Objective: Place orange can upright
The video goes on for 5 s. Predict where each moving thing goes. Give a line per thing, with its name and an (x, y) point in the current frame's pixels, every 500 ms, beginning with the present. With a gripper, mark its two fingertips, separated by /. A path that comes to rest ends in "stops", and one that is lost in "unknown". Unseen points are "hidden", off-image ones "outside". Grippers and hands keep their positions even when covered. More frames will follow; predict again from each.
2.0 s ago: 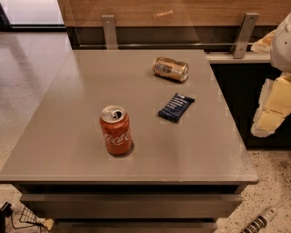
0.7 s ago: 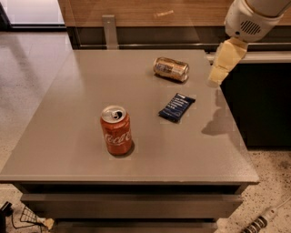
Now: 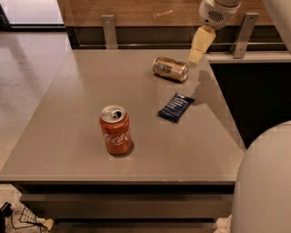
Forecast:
robot gripper: (191, 66)/(196, 44) (187, 67)/(193, 46) (176, 71)/(183, 49) (169, 70)/(175, 50) (162, 72)/(169, 51) (162, 75)/(169, 54) (160, 77)/(168, 56) (157, 80)/(165, 59) (163, 80)/(170, 63) (169, 79)/(174, 65) (169, 78)/(174, 66)

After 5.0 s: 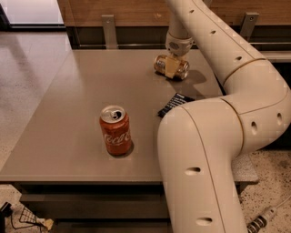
orange can: (171, 67) (174, 66) (181, 60) (189, 53) (193, 46) (191, 42) (189, 39) (181, 46) (176, 51) (172, 56) (168, 60)
robot gripper: (169, 78)/(174, 66) (171, 76)/(176, 64) (177, 71)/(181, 60) (185, 64)/(188, 53) (187, 57)/(189, 47) (184, 52)/(186, 42) (181, 49)/(184, 39) (173, 57)/(176, 46) (168, 61)/(172, 50) (164, 65)/(168, 54) (160, 68)/(164, 57)

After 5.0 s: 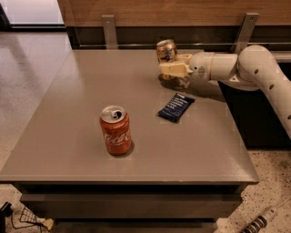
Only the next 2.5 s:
robot gripper: (160, 68)/(164, 57) (160, 71)/(165, 60) (162, 72)/(168, 61) (161, 72)/(168, 61) stops

